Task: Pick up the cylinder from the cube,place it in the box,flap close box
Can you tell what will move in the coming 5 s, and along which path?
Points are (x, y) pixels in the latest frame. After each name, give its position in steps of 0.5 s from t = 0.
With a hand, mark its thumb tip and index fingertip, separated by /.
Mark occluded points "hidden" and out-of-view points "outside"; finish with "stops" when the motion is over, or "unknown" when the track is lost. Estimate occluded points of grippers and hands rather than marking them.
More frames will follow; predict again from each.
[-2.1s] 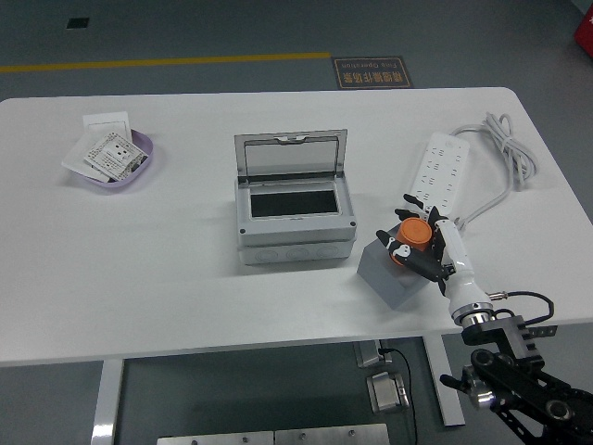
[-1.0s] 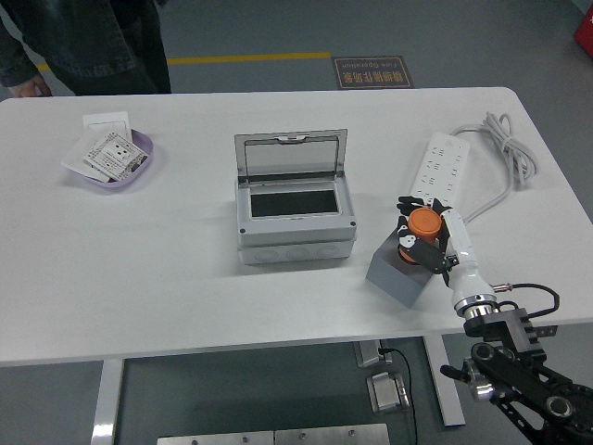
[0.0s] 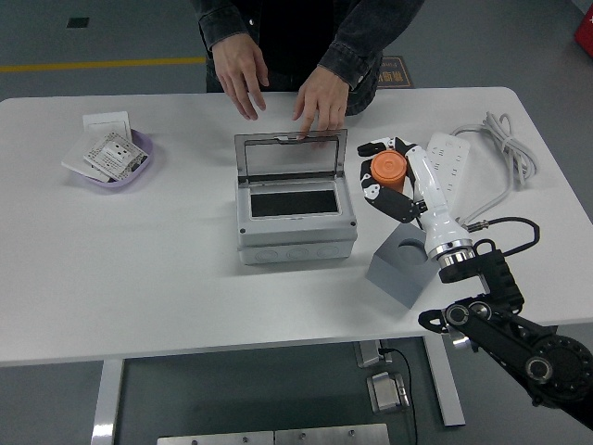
orange cylinder: (388, 176) (341, 165) (312, 171) (298, 182) (296, 183) (287, 194) (282, 209) stops
transparent hinged box lid: (291, 155) (291, 155) (291, 155) (291, 155) (291, 155) (291, 155) (291, 155) (291, 155) (291, 155) (291, 157) (291, 169)
white and black robot hand: (365, 164)/(359, 152) (316, 163)/(307, 153) (289, 175)/(280, 166) (275, 188)/(266, 181) (272, 189)/(263, 182) (255, 200)/(265, 168) (262, 188)/(278, 149) (252, 147)/(270, 105) (250, 142)/(272, 107) (263, 155)/(282, 126) (264, 184)/(281, 152)
human hand on the left: (266, 84)/(263, 108) (279, 139)/(270, 162) (272, 144)/(266, 170) (272, 143)/(265, 168) (272, 143)/(265, 168) (272, 143)/(266, 169) (272, 141)/(266, 170) stops
human hand on the right: (296, 118)/(302, 137) (291, 131)/(296, 156) (290, 128)/(297, 157) (291, 125)/(297, 155) (291, 124)/(297, 155) (291, 124)/(297, 157) (292, 124)/(297, 164) (293, 124)/(298, 167) (293, 124)/(299, 167) (292, 124)/(298, 164) (286, 128)/(295, 158)

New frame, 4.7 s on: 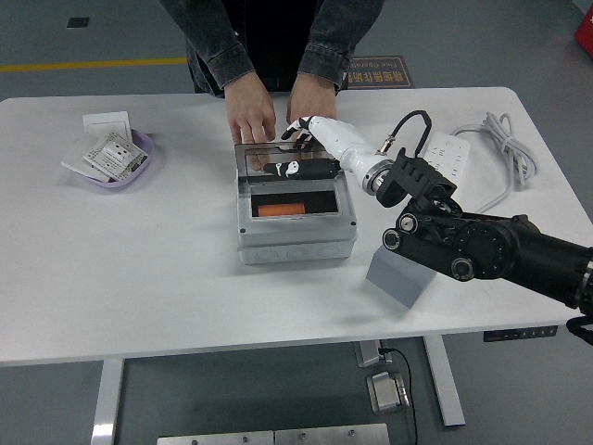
transparent hinged box lid: (291, 160) (292, 174) (294, 190) (295, 196) stops
white and black robot hand: (264, 168)/(282, 137) (264, 196)/(280, 162) (285, 185)/(300, 153) (337, 141)/(350, 113) (431, 148)/(425, 118) (461, 164)/(459, 143) (454, 162)/(462, 150) (456, 165)/(464, 154) (454, 162)/(462, 151) (468, 151)/(476, 142) (469, 152)/(477, 145)
human hand on the left: (271, 139)/(264, 168) (269, 138)/(266, 169) (193, 83)/(186, 110) outside outside outside outside outside outside outside outside
human hand on the right: (290, 124)/(296, 159) (283, 131)/(295, 158) (277, 131)/(297, 164) outside outside outside outside outside outside outside outside

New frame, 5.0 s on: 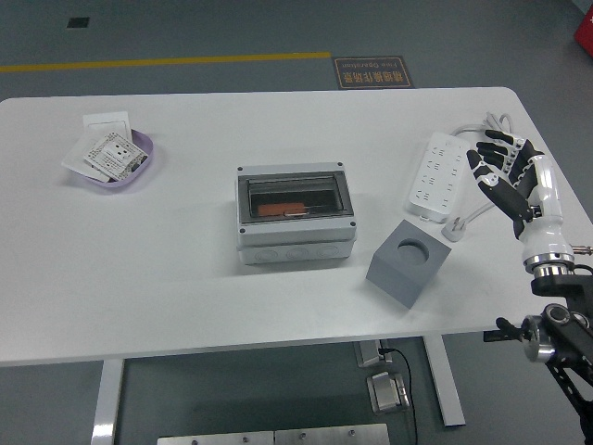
transparent hinged box lid: (295, 196) (295, 196) (295, 196) (295, 196) (295, 196) (295, 196) (295, 196) (295, 196) (295, 196) (295, 196) (293, 167)
white and black robot hand: (469, 152)/(477, 145) (478, 147)/(486, 142) (484, 145)/(492, 140) (485, 144)/(493, 141) (486, 144)/(494, 140) (488, 144)/(495, 140) (492, 141)/(501, 134) (496, 138)/(507, 128) stops
human hand on the left: outside outside outside outside outside outside (52, 33)/(57, 50) (117, 39)/(123, 59) (211, 116)/(204, 144) (260, 182)/(239, 214) (240, 162)/(240, 171)
human hand on the right: outside outside outside outside outside outside outside outside (327, 178)/(355, 201) (336, 187)/(354, 206) (347, 157)/(347, 167)

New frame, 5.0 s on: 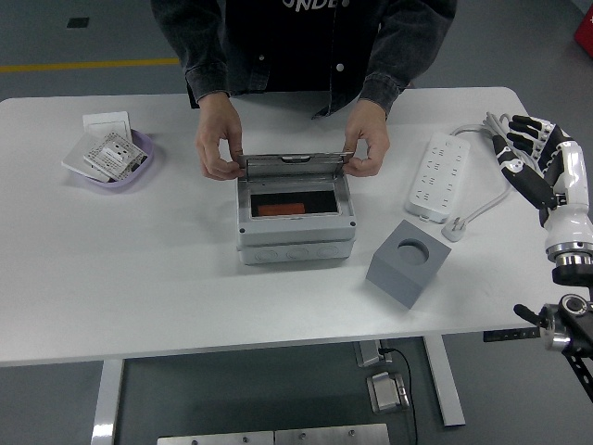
orange cylinder: (282, 211) (282, 211) (282, 208) (392, 230) (418, 240) stops
transparent hinged box lid: (293, 167) (292, 156) stops
white and black robot hand: (496, 136)/(509, 125) (498, 136)/(511, 124) (500, 135)/(514, 123) (496, 137)/(510, 126) (494, 140)/(507, 128) (465, 162)/(476, 148) (428, 190)/(440, 173) (400, 212)/(413, 194) (390, 223)/(403, 206) (388, 227)/(399, 214) (400, 226)/(396, 220)
human hand on the left: (240, 162)/(240, 171) (236, 151)/(228, 165) (207, 120)/(198, 131) (200, 109)/(193, 120) (150, 80)/(145, 90) outside outside outside outside outside outside
human hand on the right: (347, 157)/(347, 167) (310, 184)/(292, 195) (285, 195)/(253, 213) (398, 211)/(398, 238) (423, 158)/(437, 171) (149, 68)/(165, 69) outside outside outside outside outside

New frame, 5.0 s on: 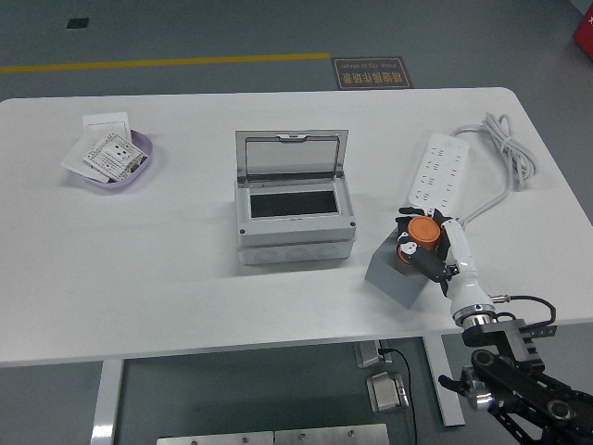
orange cylinder: (419, 240) (416, 234) (399, 203) (343, 188) (320, 183) (302, 180) (302, 181) (310, 190) (320, 199) (322, 199) (300, 203)
white and black robot hand: (400, 226)/(396, 220) (397, 218)/(391, 211) (377, 192)/(371, 184) (315, 188)/(309, 182) (294, 189)/(287, 181) (279, 191)/(270, 183) (280, 192)/(270, 184) (266, 200)/(267, 175) (274, 195)/(284, 158) (279, 141)/(289, 101) (267, 113)/(279, 74)
human hand on the left: outside outside (55, 91)/(45, 96) (141, 91)/(134, 98) (218, 113)/(210, 127) (280, 136)/(271, 155) (281, 147)/(273, 166) stops
human hand on the right: outside outside outside (296, 17)/(301, 22) (297, 80)/(302, 94) (298, 131)/(303, 154) (300, 132)/(304, 159) (300, 132)/(304, 161) (301, 132)/(305, 164) (348, 148)/(345, 176) (375, 157)/(373, 171)

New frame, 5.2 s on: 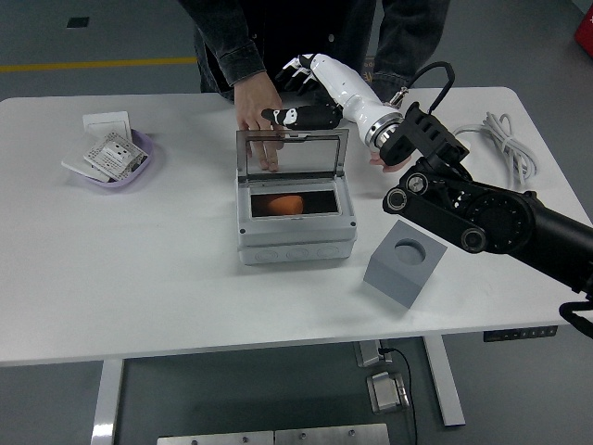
transparent hinged box lid: (292, 154) (292, 154) (292, 158) (293, 177) (295, 194) stops
white and black robot hand: (262, 114)/(276, 77) (271, 133)/(285, 105) (276, 160)/(289, 130) (271, 192)/(282, 160) (285, 193)/(296, 161) (345, 167)/(356, 140) (442, 141)/(451, 124) (487, 161)/(465, 140) (486, 161)/(461, 133) (492, 155)/(472, 125) (502, 153)/(484, 121)
human hand on the left: (280, 146)/(274, 171) (279, 145)/(274, 171) (280, 143)/(274, 171) (283, 145)/(272, 168) (271, 121)/(256, 133) outside outside outside outside outside outside
human hand on the right: (372, 156)/(374, 163) (301, 132)/(310, 162) (302, 132)/(310, 162) (297, 134)/(304, 160) (208, 109)/(218, 126) (82, 70)/(93, 81) outside outside outside outside outside

